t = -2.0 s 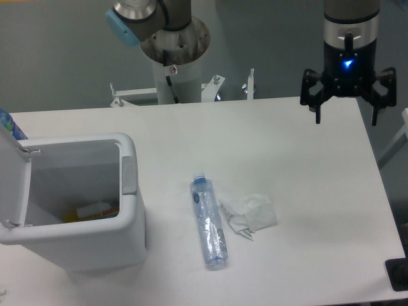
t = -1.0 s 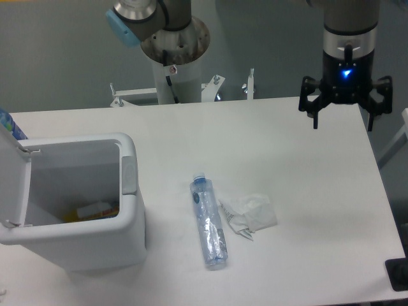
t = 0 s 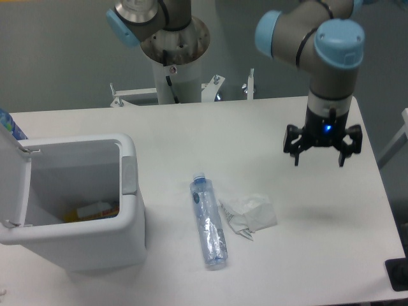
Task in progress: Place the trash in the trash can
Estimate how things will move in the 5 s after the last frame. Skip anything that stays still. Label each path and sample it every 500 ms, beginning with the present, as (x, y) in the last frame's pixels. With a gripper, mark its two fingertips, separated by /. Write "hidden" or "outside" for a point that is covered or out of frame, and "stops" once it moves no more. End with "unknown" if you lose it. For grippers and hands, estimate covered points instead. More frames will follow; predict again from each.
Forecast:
crumpled white plastic wrapper: (249, 215) (249, 215) (249, 215) (249, 215) (247, 217) (259, 226) (274, 236) (248, 232) (165, 203) (103, 191) (66, 194)
gripper: (337, 163)/(297, 162) (320, 196)/(285, 181) (288, 215)/(264, 191) (273, 227)/(251, 201) (264, 220)/(256, 211) (264, 216)/(264, 216) (301, 225)/(301, 225) (281, 229)/(281, 229) (196, 194)/(196, 194) (103, 166)/(103, 166) (98, 168)/(56, 159)

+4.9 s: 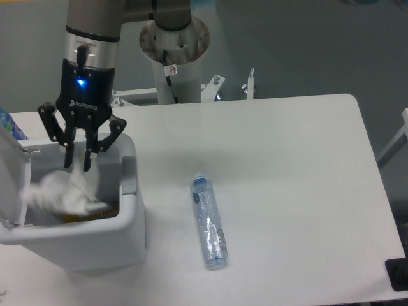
crumpled white plastic wrapper: (64, 193) (83, 202) (102, 211) stops
gripper: (95, 169)/(59, 161) (102, 165)/(50, 153) (204, 162)/(149, 163) (280, 199)/(235, 207) (289, 231)/(249, 239) (267, 248)/(230, 255) (238, 253)/(202, 258) (235, 251)/(200, 256) (234, 251)/(199, 256) (229, 252)/(206, 256) (229, 253)/(207, 256)

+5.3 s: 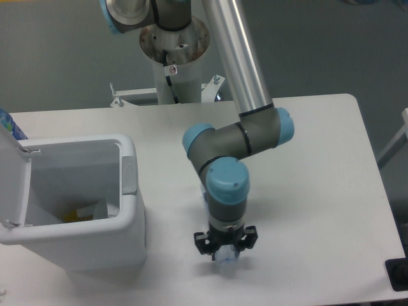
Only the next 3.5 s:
clear plastic bottle: (218, 224) (250, 228) (268, 228) (233, 221) (145, 191) (80, 198) (79, 200) (97, 200)
gripper: (233, 254)/(210, 257) (274, 265)/(249, 268) (296, 266)/(267, 267) (263, 259)/(227, 258) (163, 225)/(119, 216) (71, 229)/(30, 215) (60, 237)/(23, 222) (68, 226)/(9, 201)

